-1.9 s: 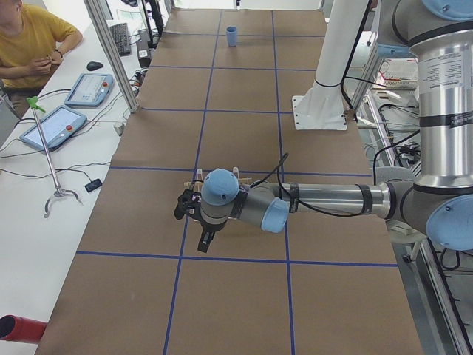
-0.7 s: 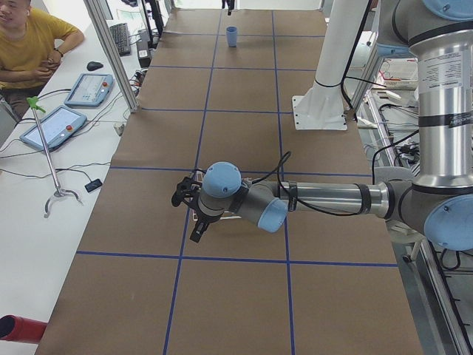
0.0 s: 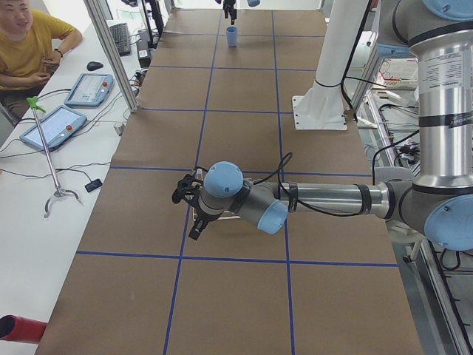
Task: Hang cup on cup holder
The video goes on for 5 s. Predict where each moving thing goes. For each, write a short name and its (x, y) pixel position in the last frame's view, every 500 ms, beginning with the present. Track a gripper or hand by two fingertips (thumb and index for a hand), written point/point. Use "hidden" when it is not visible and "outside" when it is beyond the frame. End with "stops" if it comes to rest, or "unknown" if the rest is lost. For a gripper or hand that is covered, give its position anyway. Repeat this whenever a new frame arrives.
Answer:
light blue cup: (231, 36) (231, 36) (231, 36) (231, 36) (227, 33) (223, 30) (221, 25) (220, 19) (224, 15) (229, 10) (236, 8)
hand on the left: (45, 73)/(50, 77) (45, 70)/(50, 75) (45, 67)/(50, 72) (44, 65)/(50, 70) (45, 63)/(50, 67) (45, 61)/(51, 65) (46, 62)/(51, 66) stops
robot's left gripper: (195, 233)/(209, 210) (195, 233)/(209, 210) (195, 233)/(209, 210) (195, 233)/(209, 210) (195, 233)/(209, 210) (191, 223)/(206, 201) (182, 194)/(195, 172) (186, 157)/(195, 133) (193, 128)/(200, 104) (209, 94)/(212, 71) (227, 72)/(226, 48)
robot's right gripper: (231, 27)/(226, 21) (231, 29)/(226, 23) (229, 30)/(224, 25) (228, 32)/(226, 31) (227, 31)/(226, 31) (221, 26)/(221, 25) (217, 22)/(217, 22) (217, 14)/(217, 14) (219, 7)/(219, 7) (225, 2)/(225, 3) (233, 7)/(233, 8)

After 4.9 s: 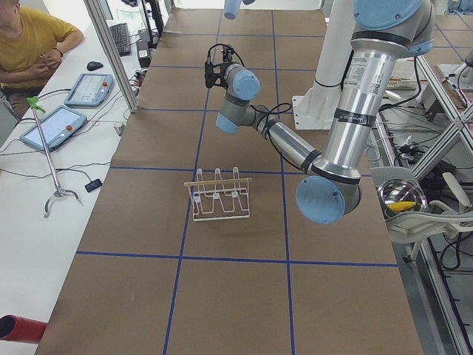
light blue cup: (232, 7) (248, 12) (258, 20) (265, 26) (265, 27) (265, 28) (265, 29) (265, 30) (264, 31) (262, 32) (260, 33)
robot's left gripper: (223, 76)/(223, 53) (237, 59)/(235, 36) (246, 51)/(244, 28) (255, 50)/(253, 28) (263, 48)/(261, 26) (265, 48)/(262, 26) (265, 48)/(262, 26) (264, 47)/(262, 28) stops
robot's right gripper: (231, 5)/(230, 5) (244, 16)/(244, 16) (257, 28)/(257, 29) (261, 35)/(261, 36) (260, 36)/(259, 37) (258, 36)/(258, 37) (259, 40)/(259, 41) (260, 40)/(260, 41) (261, 37)/(258, 43) (252, 30)/(245, 46) (230, 31)/(225, 42)

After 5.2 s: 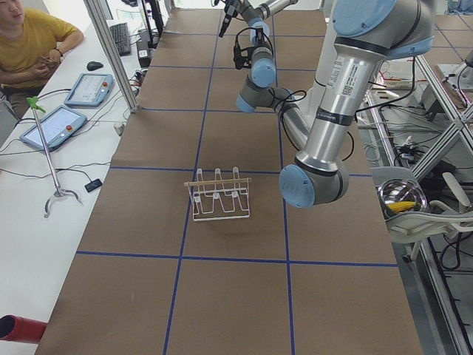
light blue cup: (259, 33) (244, 50) (234, 73) (225, 96) (216, 120) (205, 136) (194, 150) (189, 159) (193, 163) (195, 168) (195, 176)
robot's left gripper: (259, 48)/(259, 32) (245, 63)/(245, 47) (229, 76)/(230, 60) (226, 92)/(228, 78) (216, 120)/(220, 108) (199, 141)/(203, 129) (187, 152)/(192, 140) (187, 159)/(191, 147) (191, 161)/(194, 149) (193, 167)/(197, 155) (193, 176)/(196, 164)
robot's right gripper: (223, 29)/(219, 38) (213, 25)/(212, 26) (215, 21)/(212, 17) (222, 14)/(218, 8) (225, 9)/(221, 2) stops

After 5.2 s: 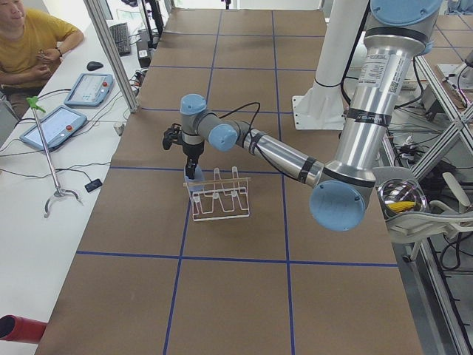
robot's left gripper: (192, 178)/(195, 166) (193, 180)/(197, 168) (191, 176)/(197, 160) (179, 177)/(187, 160) (174, 208)/(186, 188) (187, 245)/(197, 219) (199, 253)/(207, 227) (198, 252)/(207, 226) (198, 254)/(208, 228) stops
robot's right gripper: (226, 11)/(222, 4) (226, 11)/(222, 4) (226, 11)/(221, 4) (227, 12)/(222, 4) (228, 10)/(224, 3) (232, 2)/outside (235, 2)/outside stops

